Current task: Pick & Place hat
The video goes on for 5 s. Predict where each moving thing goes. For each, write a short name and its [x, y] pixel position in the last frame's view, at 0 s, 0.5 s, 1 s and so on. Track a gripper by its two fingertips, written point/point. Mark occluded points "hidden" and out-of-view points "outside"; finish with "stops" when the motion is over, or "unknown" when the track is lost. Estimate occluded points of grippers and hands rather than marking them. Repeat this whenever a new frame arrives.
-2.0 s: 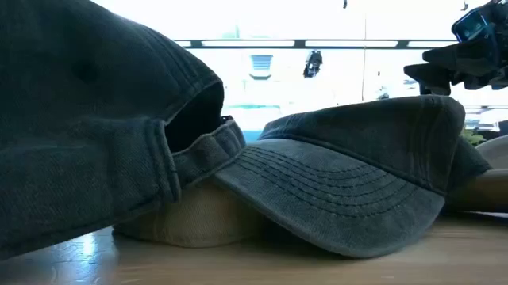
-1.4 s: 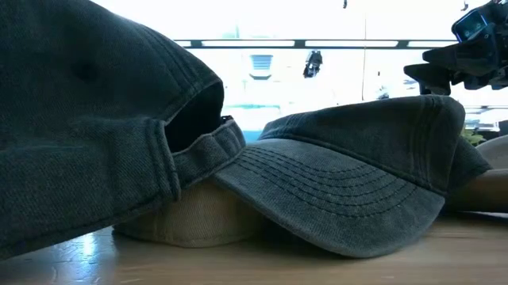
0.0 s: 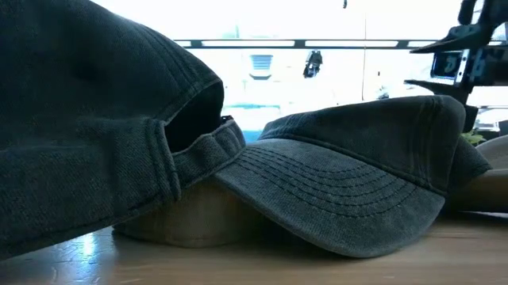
dark green baseball cap: [99, 127] [99, 127] [98, 125] [97, 122] [95, 119] [98, 125] [101, 132] [103, 139] stops
gray denim cap: [353, 174] [353, 174] [354, 163] [356, 145] [357, 127] [351, 142] [344, 158] [337, 174] stops
beige cap: [488, 174] [488, 174] [485, 166] [481, 152] [476, 139] [430, 131] [384, 123] [337, 115] [331, 139] [329, 145] [329, 146]
tan baseball cap: [194, 202] [194, 202] [195, 202] [196, 202] [197, 202] [212, 199] [227, 197] [242, 194] stops
robot's left gripper: [135, 78]/[123, 67] [135, 78]/[123, 67] [135, 78]/[123, 67] [135, 78]/[123, 67] [135, 78]/[123, 67] [135, 78]/[123, 67] [135, 78]/[123, 67] [135, 78]/[123, 67] [135, 78]/[123, 67] [134, 74]/[121, 62] [135, 78]/[133, 49]
robot's right gripper: [409, 54]/[405, 79] [443, 76]/[448, 104] outside outside outside [392, 16]/[392, 16] [375, 35]/[375, 35] [334, 98]/[335, 98] [299, 96]/[310, 95] [287, 58]/[297, 68] [310, 61]/[321, 76]

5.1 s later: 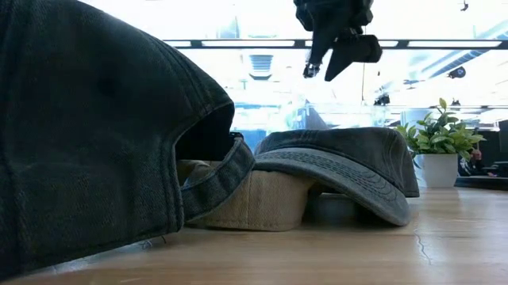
dark green baseball cap: [103, 139] [103, 139] [103, 139] [107, 139] [116, 139] [107, 127] [90, 116] [106, 130] [115, 139] stops
gray denim cap: [337, 174] [337, 174] [337, 174] [346, 175] [365, 175] [386, 161] [398, 148] [400, 167] [401, 178] stops
tan baseball cap: [242, 194] [242, 194] [242, 194] [250, 195] [262, 195] [250, 152] [236, 82] [269, 58] [295, 42] [310, 38] [324, 33]
robot's left gripper: [134, 81]/[134, 52] [79, 141]/[95, 109] [105, 171]/[119, 145] [130, 175]/[142, 146] [149, 147]/[151, 131] [141, 60]/[141, 60] outside outside outside outside outside
robot's right gripper: [315, 64]/[327, 80] [351, 82]/[363, 97] [357, 80]/[368, 96] [357, 80]/[368, 96] [358, 80]/[368, 96] [327, 32]/[330, 53] outside outside outside outside outside

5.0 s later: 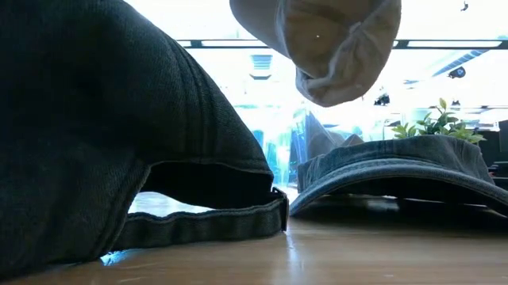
tan baseball cap: [324, 33] [337, 16] [307, 33] [393, 2] [388, 8] [378, 15] [342, 29] [306, 44] [322, 97] [327, 125] [327, 136]
robot's left gripper: outside outside outside outside outside outside outside outside [296, 57]/[296, 57] [311, 81]/[313, 80] [321, 114]/[324, 112]
robot's right gripper: outside outside outside outside outside outside outside outside outside [363, 6]/[371, 19] [367, 17]/[375, 29]

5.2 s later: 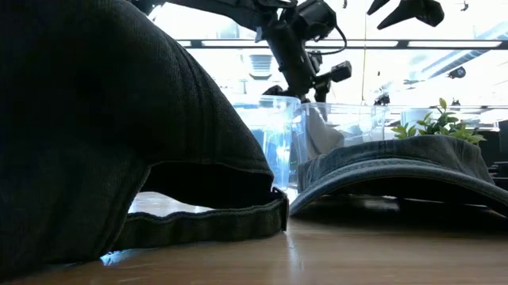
dark green baseball cap: [115, 139] [115, 139] [115, 139] [148, 140] [189, 141] [230, 142] [253, 142] stops
robot's left gripper: [314, 112]/[322, 109] [292, 41]/[305, 32] outside outside outside [74, 189]/[84, 187] [136, 169]/[136, 173] [136, 189]/[126, 198] [158, 177]/[150, 185] [173, 47]/[173, 39] outside
robot's right gripper: [368, 15]/[376, 28] [369, 14]/[377, 26] [369, 29]/[374, 44] [344, 33]/[348, 57] [308, 8]/[312, 35] [301, 52]/[311, 80] [242, 109]/[257, 134] [222, 162]/[241, 182] [200, 125]/[211, 146] [218, 59]/[218, 59] outside

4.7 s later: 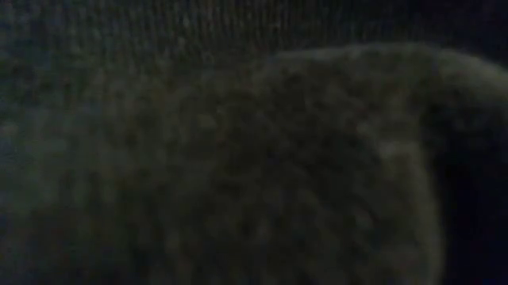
robot's left gripper: outside outside outside outside outside outside outside [307, 10]/[307, 10] [305, 55]/[305, 55] [328, 96]/[328, 95] [332, 99]/[340, 95]
robot's right gripper: [248, 22]/[248, 22] outside outside outside outside outside outside outside outside outside outside

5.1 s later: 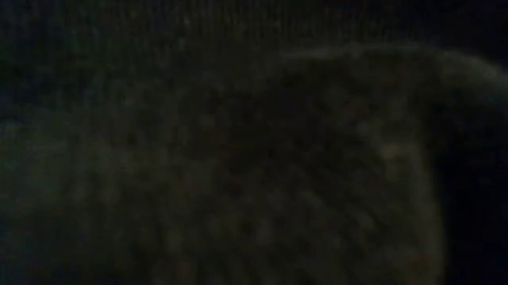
dark green baseball cap: [254, 142] [254, 142] [254, 142] [254, 142] [254, 142] [243, 147] [187, 170] [196, 177] [209, 145] [222, 103] [222, 16]
robot's left gripper: [329, 89]/[340, 84] [322, 1]/outside [215, 3]/outside [163, 77]/[134, 43] [165, 161]/[154, 147] [77, 191]/[69, 179] [46, 119]/[53, 97] outside [49, 93]/[59, 67] outside outside
robot's right gripper: outside outside/[407, 3] [385, 7]/[386, 36] [372, 23]/[384, 66] outside/[396, 27] [311, 114]/[290, 175] [231, 131]/[236, 156] [241, 153]/[244, 173] [228, 148]/[233, 168] [217, 58]/[223, 85] outside

